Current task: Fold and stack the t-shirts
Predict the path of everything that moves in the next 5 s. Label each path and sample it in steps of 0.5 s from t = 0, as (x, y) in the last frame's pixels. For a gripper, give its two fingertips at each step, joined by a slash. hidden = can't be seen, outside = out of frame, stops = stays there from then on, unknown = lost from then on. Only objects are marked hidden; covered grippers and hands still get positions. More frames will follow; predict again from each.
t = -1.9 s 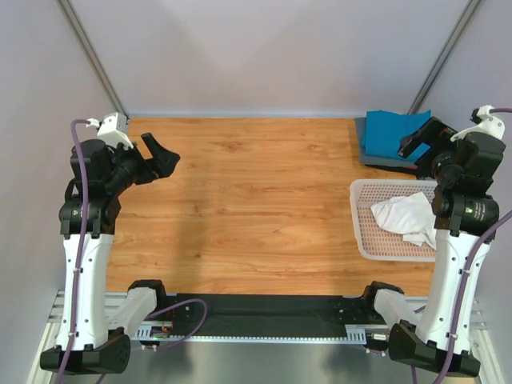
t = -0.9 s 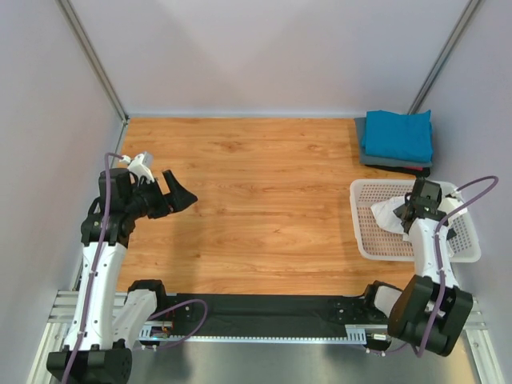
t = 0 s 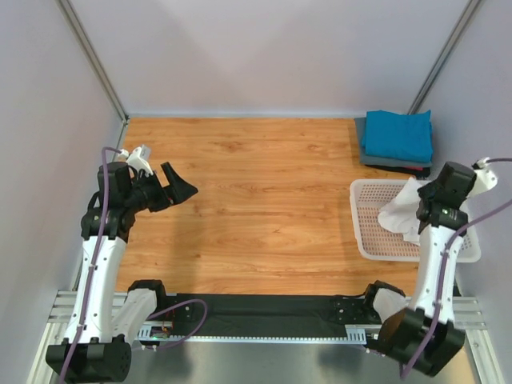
white t-shirt: (410, 213) (340, 160) (236, 188) (223, 198) (213, 207) (213, 207) (213, 207) (216, 204) (223, 171) (234, 144) (238, 204)
robot's left gripper: (176, 197)/(196, 189) (174, 186)/(195, 183) (160, 198)/(184, 195) (154, 212)/(180, 204) (179, 195)/(203, 190) (195, 198)/(218, 194) (206, 196)/(209, 195) (204, 183)/(204, 183) (164, 151)/(164, 151) (145, 113)/(145, 113) (158, 217)/(168, 213)
robot's right gripper: (431, 190)/(431, 190) (346, 102)/(346, 102) (212, 168)/(213, 168) (222, 206)/(246, 198) (289, 197)/(316, 201) (289, 197)/(316, 201) (275, 182)/(299, 187) (274, 177)/(286, 180) (280, 157)/(280, 157) (327, 109)/(327, 109) (320, 216)/(323, 218)

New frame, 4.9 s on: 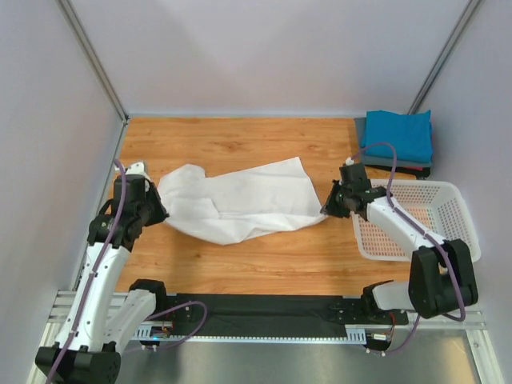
white t-shirt: (238, 202) (235, 213) (232, 220) (232, 220) (232, 220) (232, 220) (232, 220) (232, 220) (232, 220) (231, 222) (229, 225)
robot's left gripper: (164, 209)/(164, 209) (153, 208)/(179, 196) (160, 206)/(179, 191) (166, 210)/(177, 200) (171, 205)/(171, 205) (162, 196)/(166, 193) (165, 213)/(177, 205) (169, 210)/(178, 204) (179, 204)/(179, 204) (209, 211)/(209, 211) (225, 253)/(234, 257)
robot's right gripper: (321, 211)/(321, 211) (314, 200)/(334, 207) (299, 188)/(317, 195) (293, 186)/(309, 194) (290, 184)/(306, 191) (284, 181)/(300, 188) (280, 180)/(297, 187) (281, 184)/(298, 190) (280, 184)/(297, 190) (279, 184)/(296, 190) (280, 192)/(298, 198)

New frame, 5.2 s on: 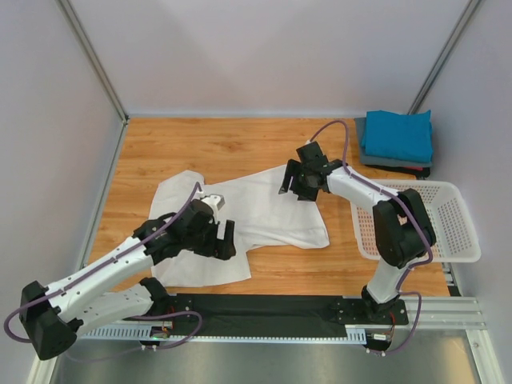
white t-shirt: (229, 226) (229, 226) (232, 216) (236, 203) (241, 190) (242, 187) (242, 187) (242, 188) (242, 190) (241, 198) (240, 203)
robot's left gripper: (210, 246)/(235, 252) (171, 217)/(192, 204) (170, 223)/(184, 209) (182, 188)/(195, 178) (189, 172)/(208, 163) (224, 196)/(246, 199) (228, 226)/(243, 231) (236, 232)/(237, 232) (235, 237)/(235, 237) (221, 268)/(221, 268) (213, 277)/(213, 277)
robot's right gripper: (280, 192)/(297, 198) (280, 193)/(298, 199) (278, 191)/(295, 196) (292, 181)/(307, 189) (296, 175)/(312, 182) (309, 172)/(327, 181) (316, 198)/(335, 206) (316, 201)/(334, 209) (315, 202)/(333, 210) (309, 206)/(327, 214) (307, 202)/(325, 210)

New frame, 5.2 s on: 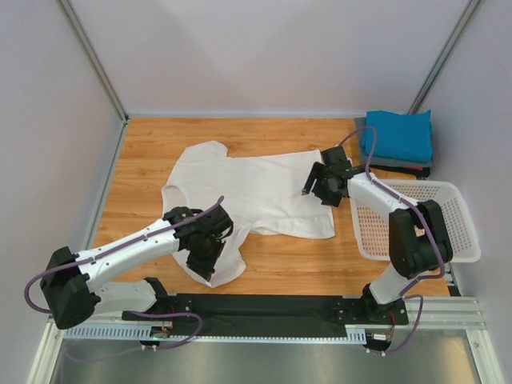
white t-shirt: (240, 206) (238, 208) (238, 209) (238, 209) (238, 209) (238, 210) (239, 219) (248, 235) (254, 245) stops
robot's left gripper: (209, 279)/(209, 279) (203, 232)/(230, 233) (199, 199)/(221, 193) (183, 171)/(203, 162) (183, 146)/(201, 144) (190, 159)/(206, 158) (200, 189)/(214, 188) (216, 227)/(231, 227) (196, 199)/(215, 197) (188, 218)/(203, 212) (193, 222)/(199, 220)
robot's right gripper: (304, 193)/(322, 202) (301, 187)/(319, 196) (298, 189)/(314, 196) (297, 183)/(313, 189) (300, 165)/(315, 172) (301, 171)/(317, 177) (306, 187)/(323, 194) (310, 200)/(326, 208) (311, 197)/(328, 204) (311, 191)/(329, 198) (310, 189)/(328, 196)

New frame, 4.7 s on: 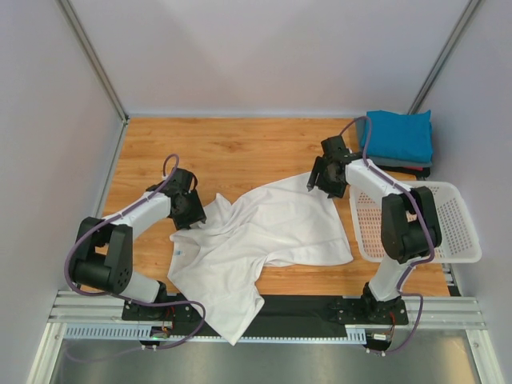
white t-shirt: (254, 245) (249, 240) (248, 238) (252, 242) (252, 242) (252, 242) (252, 242) (251, 241) (248, 234) (246, 229) (246, 225)
robot's left gripper: (190, 227)/(204, 221) (192, 203)/(192, 203) (191, 198)/(191, 198) (209, 231)/(218, 231) (178, 207)/(200, 197) (182, 227)/(195, 214) (191, 215)/(197, 208) (193, 200)/(193, 200) (201, 156)/(201, 156) (203, 149)/(203, 149) (201, 143)/(201, 143)
robot's right gripper: (310, 190)/(328, 196) (311, 189)/(328, 196) (309, 187)/(327, 193) (308, 189)/(326, 195) (308, 190)/(326, 197) (308, 191)/(326, 197) (309, 192)/(327, 198) (309, 181)/(327, 188) (317, 167)/(335, 174) stops

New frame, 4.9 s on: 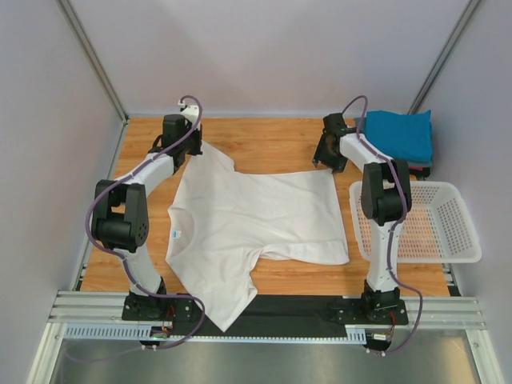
white t-shirt: (246, 225) (246, 224) (245, 218) (243, 196) (246, 190) (249, 187) (250, 188) (250, 191) (249, 184) (242, 154) (245, 160)
robot's left gripper: (201, 143)/(201, 143) (201, 142)/(201, 142) (200, 138)/(200, 138) (197, 119)/(197, 119) (199, 117)/(199, 117) (200, 118)/(200, 118) (200, 128)/(200, 128) (201, 136)/(201, 136) (194, 119)/(194, 119) (168, 89)/(168, 89) (153, 101)/(153, 101)
robot's right gripper: (319, 166)/(334, 172) (328, 168)/(331, 169) (331, 169)/(331, 169) (335, 150)/(335, 150) (337, 139)/(337, 139) (337, 131)/(337, 131) (337, 133)/(337, 133) (338, 135)/(338, 135) (340, 130)/(341, 130) (366, 91)/(366, 91) (385, 91)/(386, 92)

